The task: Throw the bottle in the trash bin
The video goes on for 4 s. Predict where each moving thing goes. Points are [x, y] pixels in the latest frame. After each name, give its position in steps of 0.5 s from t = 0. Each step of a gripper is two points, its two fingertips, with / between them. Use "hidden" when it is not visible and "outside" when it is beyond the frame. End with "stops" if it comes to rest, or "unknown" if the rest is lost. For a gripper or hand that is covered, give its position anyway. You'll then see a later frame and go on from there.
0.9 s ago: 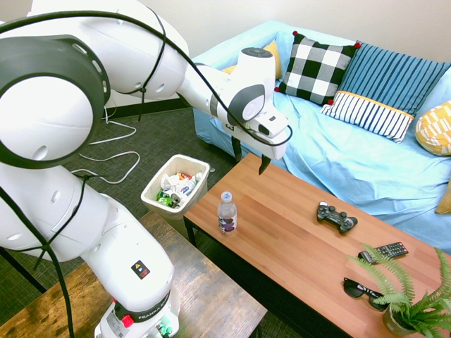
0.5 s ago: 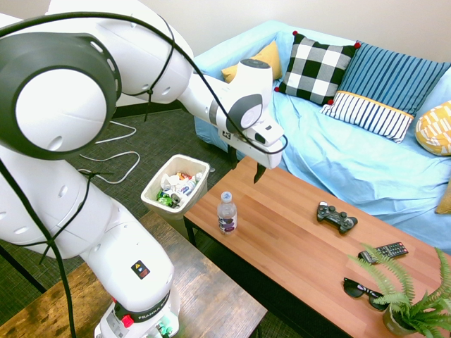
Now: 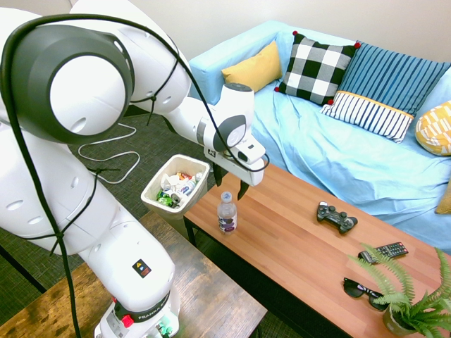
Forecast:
clear plastic bottle: [227, 214] [227, 214] [227, 214] [228, 212] [223, 189] [198, 151] [184, 156] [184, 162] [175, 178]
gripper: [240, 199]/[222, 187] [235, 210]/[218, 197] [237, 212]/[221, 200] [235, 210]/[224, 201] [224, 182]/[218, 178] [194, 143]/[189, 142] [179, 150]/[174, 149] [179, 155]/[174, 154] [184, 154]/[175, 153]

